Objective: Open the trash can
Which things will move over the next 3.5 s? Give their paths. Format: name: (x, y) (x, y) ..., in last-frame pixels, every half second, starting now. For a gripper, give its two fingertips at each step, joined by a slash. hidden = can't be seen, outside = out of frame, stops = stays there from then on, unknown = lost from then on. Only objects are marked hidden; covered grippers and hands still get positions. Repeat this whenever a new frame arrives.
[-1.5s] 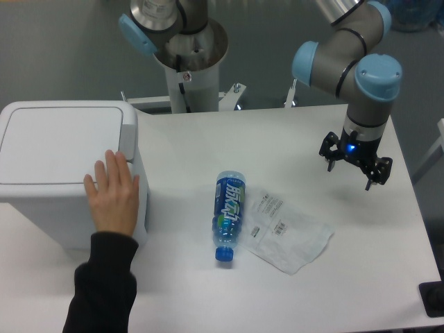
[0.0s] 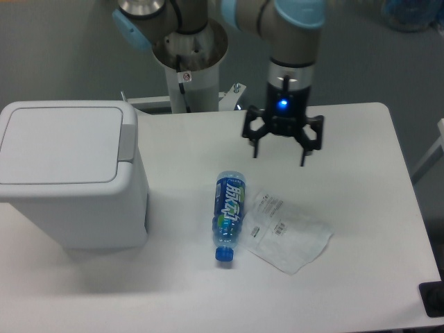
white trash can lid: (61, 144) (61, 144) (61, 144) (61, 144) (52, 141) (32, 133) (12, 126) (10, 125)
gripper: (300, 162)/(257, 155) (232, 167)/(187, 157) (203, 146)/(154, 135) (183, 152)/(135, 140) (182, 160)/(134, 148) (184, 160)/(134, 147) (255, 176)/(205, 167) (320, 187)/(279, 174)

